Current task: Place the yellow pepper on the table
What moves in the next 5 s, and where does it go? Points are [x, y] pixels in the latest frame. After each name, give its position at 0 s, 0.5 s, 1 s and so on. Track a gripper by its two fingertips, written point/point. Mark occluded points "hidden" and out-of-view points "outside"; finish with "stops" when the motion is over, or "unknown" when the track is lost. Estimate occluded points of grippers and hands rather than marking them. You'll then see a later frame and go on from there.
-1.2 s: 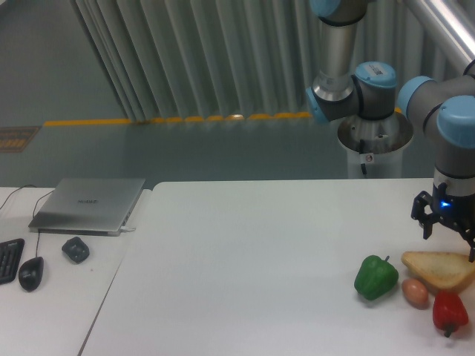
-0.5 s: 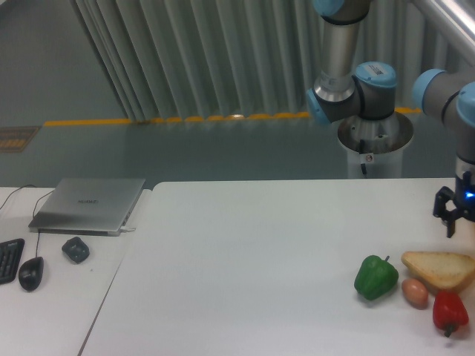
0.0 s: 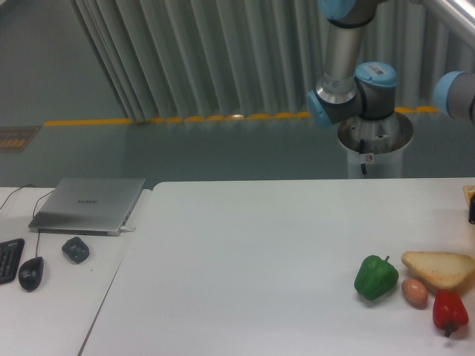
gripper: outside outside outside outside outside outside outside outside outside outside [466, 235]/[446, 222]

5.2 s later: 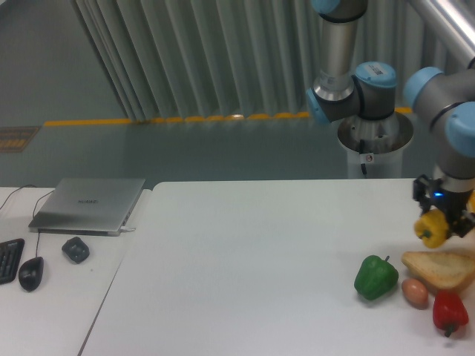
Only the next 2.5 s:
yellow bell pepper: [432, 228] [388, 220] [363, 234] [366, 234] stops
gripper: [444, 232]/[427, 219] [401, 225]/[386, 210] [374, 242]/[356, 230] [380, 238]/[363, 226] [382, 241]/[363, 228] [389, 245]/[358, 225]

